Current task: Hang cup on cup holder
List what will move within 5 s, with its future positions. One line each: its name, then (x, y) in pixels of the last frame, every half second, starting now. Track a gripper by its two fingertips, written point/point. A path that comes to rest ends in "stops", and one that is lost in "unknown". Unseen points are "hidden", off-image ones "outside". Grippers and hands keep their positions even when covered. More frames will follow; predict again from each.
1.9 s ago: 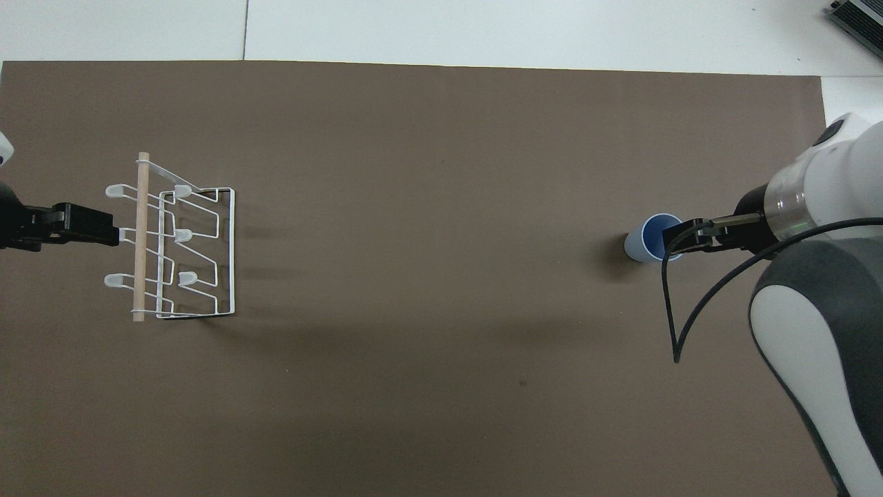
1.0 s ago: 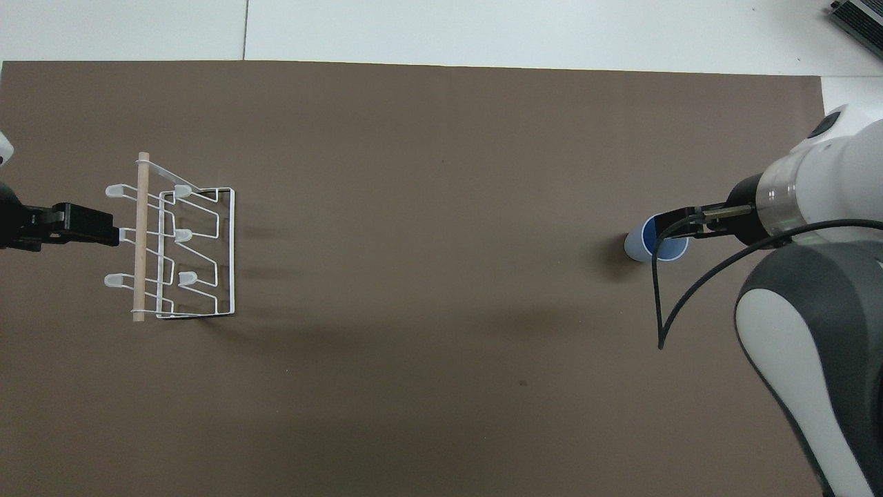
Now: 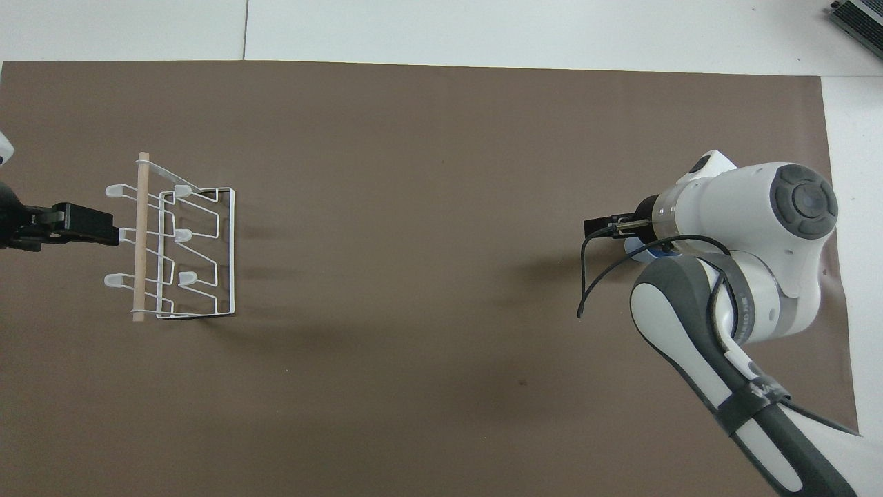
blue cup: (657, 239) (657, 239) (657, 239) (657, 239) (656, 238) (639, 238) (577, 243) (493, 249) (403, 237) (345, 213) (313, 240)
robot's left gripper: (110, 235)/(37, 241) (110, 235)/(37, 241) (110, 235)/(37, 241) (110, 235)/(37, 241) (110, 235)/(37, 241) (110, 235)/(37, 241) (111, 235)/(37, 241) (110, 242)/(36, 249) (139, 238)/(80, 285) (153, 209)/(136, 284) (174, 181)/(185, 258)
robot's right gripper: (639, 226)/(589, 230) (647, 233)/(599, 239) (652, 233)/(604, 241) (651, 239)/(606, 247) (630, 243)/(620, 244) (629, 241)/(626, 242) (565, 246)/(562, 247) (490, 252)/(487, 252) (388, 241)/(384, 241) (342, 200)/(339, 198) (312, 224)/(309, 223)

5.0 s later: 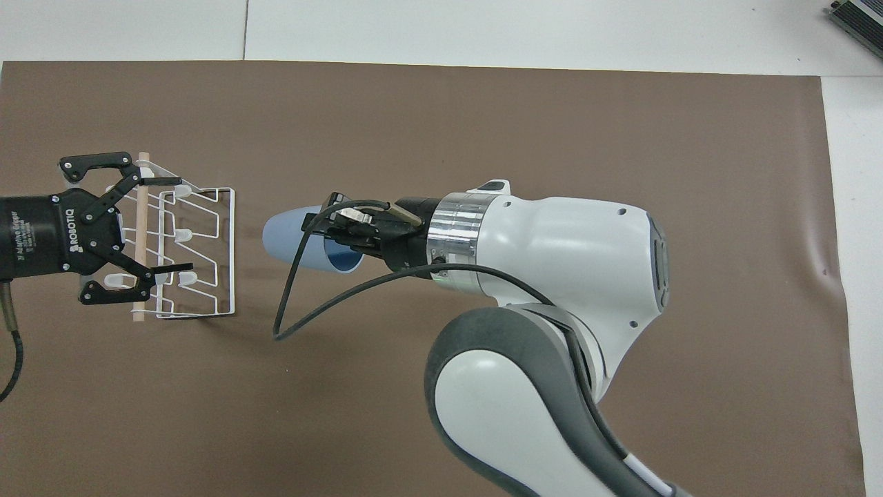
blue cup: (313, 240) (313, 242) (313, 240) (313, 240) (313, 240) (319, 237) (319, 236) (299, 241) (227, 214) (166, 189) (145, 172)
robot's left gripper: (174, 181)/(185, 258) (221, 207)/(226, 279) (245, 190)/(260, 260) (268, 196)/(281, 266) (282, 195)/(296, 262) (294, 202)/(304, 251) (294, 203)/(304, 251) (275, 206)/(280, 253) (201, 183)/(195, 231) (130, 142)/(109, 186) (106, 121)/(78, 161)
robot's right gripper: (312, 225)/(309, 223) (309, 228)/(306, 226) (311, 227)/(307, 225) (311, 227)/(307, 225) (311, 227)/(307, 225) (314, 223)/(311, 221) (326, 233)/(302, 219) (335, 236)/(300, 216) (363, 240)/(311, 216) (437, 219)/(383, 225) (524, 208)/(474, 236)

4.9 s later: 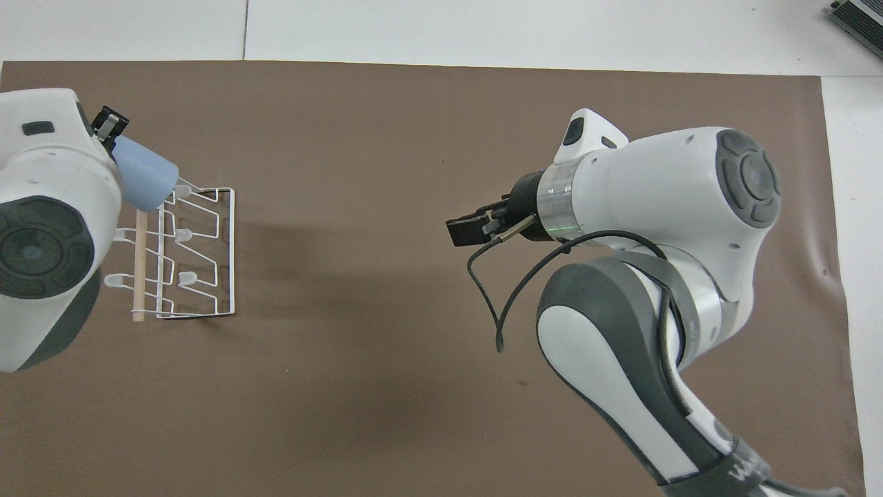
blue cup: (139, 173) (160, 171) (165, 176) (174, 186) hidden hidden (202, 204) stops
robot's left gripper: (101, 125)/(74, 166) (127, 124)/(97, 162) (129, 125)/(97, 161) (140, 137)/(108, 172) (148, 142)/(116, 176) (160, 146)/(125, 181) (170, 139)/(124, 183) (202, 141)/(153, 181) (192, 185)/(127, 213) (164, 221)/(88, 237) (103, 224)/(20, 230)
robot's right gripper: (501, 203)/(450, 227) (580, 221)/(524, 255) (733, 255)/(661, 269) (769, 284)/(700, 293) (765, 299)/(695, 305) stops

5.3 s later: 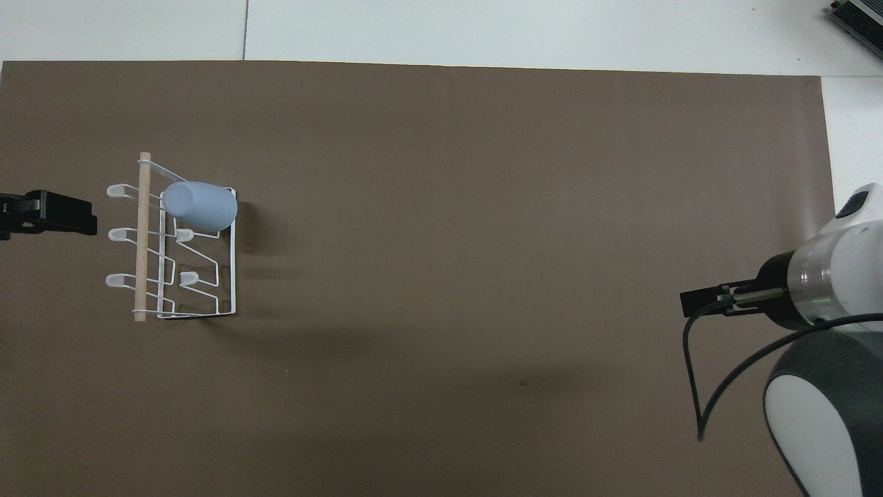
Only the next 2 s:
robot's left gripper: (87, 222)/(7, 228) (113, 222)/(35, 224) (115, 215)/(37, 216) (113, 216)/(35, 217) (108, 219)/(31, 219)
robot's right gripper: (759, 298)/(689, 305) (759, 298)/(689, 305) (763, 298)/(693, 305) (779, 298)/(708, 302) (782, 293)/(711, 297)

